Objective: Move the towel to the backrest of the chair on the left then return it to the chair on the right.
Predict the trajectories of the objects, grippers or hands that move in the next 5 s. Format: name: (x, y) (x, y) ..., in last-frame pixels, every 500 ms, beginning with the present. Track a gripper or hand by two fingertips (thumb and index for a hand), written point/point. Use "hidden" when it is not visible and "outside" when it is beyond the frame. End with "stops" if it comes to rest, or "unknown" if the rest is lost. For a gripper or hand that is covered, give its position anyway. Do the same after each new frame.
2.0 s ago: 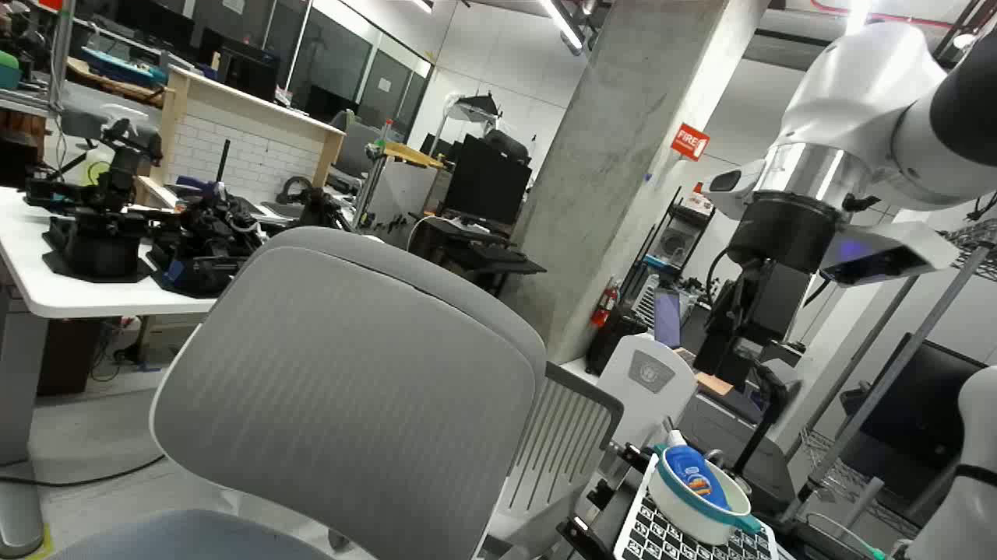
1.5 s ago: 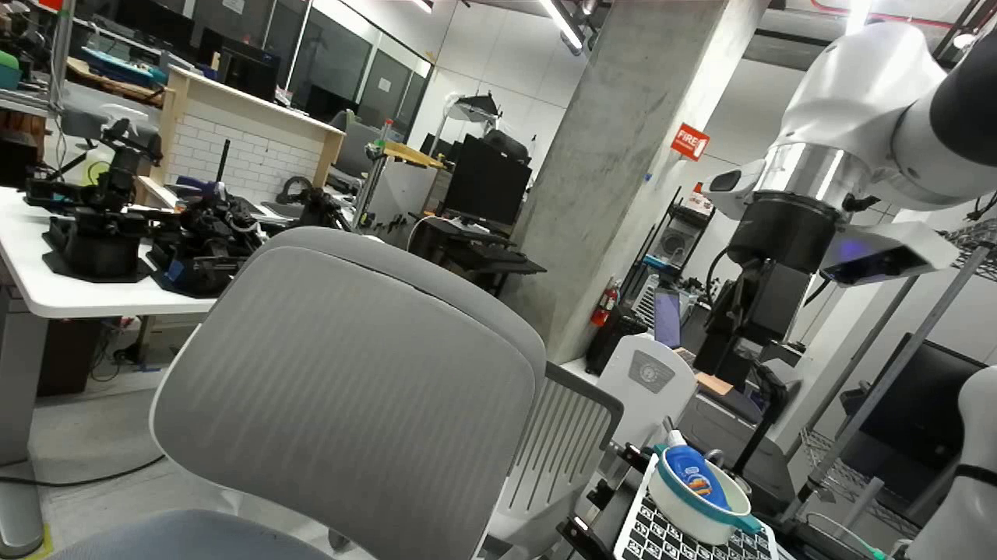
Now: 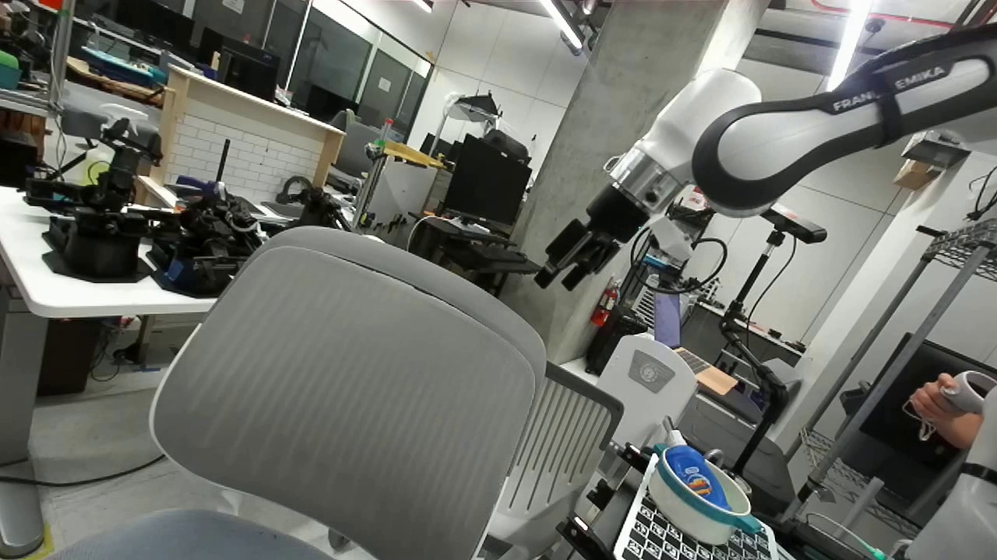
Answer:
red towel: hidden hidden hidden hidden hidden (466, 296) (469, 243) (469, 177) (473, 211) (457, 256) (438, 288)
human hand: (949, 378)/(938, 395) (939, 391)/(932, 408) (939, 397)/(932, 412) (946, 395)/(938, 410) (963, 390)/(955, 403) outside outside (991, 361)/(977, 370) (989, 368)/(974, 381) (974, 384)/(965, 397) (969, 389)/(960, 402)
gripper: (565, 286)/(540, 284) (537, 306)/(504, 301) (517, 326)/(481, 319) (504, 335)/(481, 332) (494, 323)/(487, 322) (490, 258)/(485, 256) (502, 180)/(497, 177) (510, 111)/(505, 106) (507, 160)/(502, 156) (490, 211)/(485, 209) (482, 234)/(470, 230)

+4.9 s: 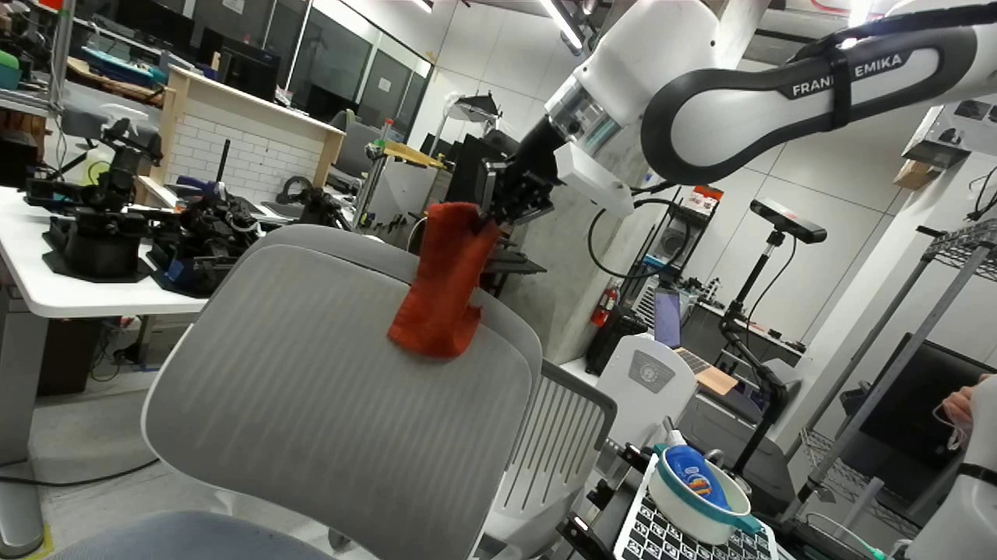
red towel: (444, 280) (405, 336) (405, 336) (405, 336) (405, 336) (405, 336) (399, 334) (416, 314) (450, 298) (485, 282) (520, 266)
human hand: (969, 389)/(960, 401) (969, 390)/(963, 403) (969, 390)/(963, 403) (969, 385)/(958, 400) (959, 391)/(950, 408) (955, 389)/(947, 406) (957, 380)/(949, 397) (986, 348)/(972, 366) (978, 347)/(965, 366) (968, 349)/(955, 368) (958, 352)/(946, 370)
gripper: (482, 231)/(473, 228) (492, 239)/(459, 227) (496, 232)/(451, 214) (494, 236)/(448, 218) (481, 260)/(434, 245) (457, 272)/(416, 259) (443, 269)/(430, 265) (456, 251)/(454, 250) (532, 192)/(530, 190) (581, 168)/(579, 166) (553, 196)/(551, 195)

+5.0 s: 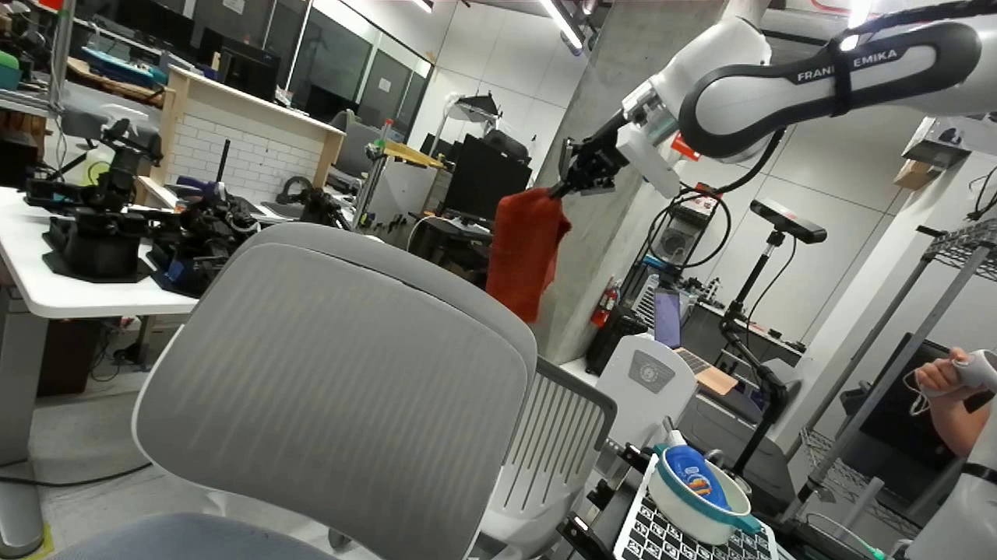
red towel: (520, 266) (461, 256) (439, 268) (469, 278) (493, 294) (500, 314) hidden hidden hidden hidden hidden
human hand: (958, 352)/(946, 370) (967, 358)/(956, 374) (964, 358)/(953, 376) (978, 362)/(965, 376) (985, 366)/(971, 377) (977, 366)/(965, 381) (975, 368)/(963, 384) (984, 361)/(973, 378) (990, 366)/(982, 377) outside outside
gripper: (553, 196)/(551, 195) (494, 184)/(492, 182) (471, 197)/(470, 196) (496, 204)/(492, 202) (528, 224)/(526, 224) (532, 248)/(530, 247) (534, 257)/(530, 256) (543, 262)/(517, 257) (546, 250)/(507, 236) (548, 285)/(512, 263) (552, 287)/(517, 265)

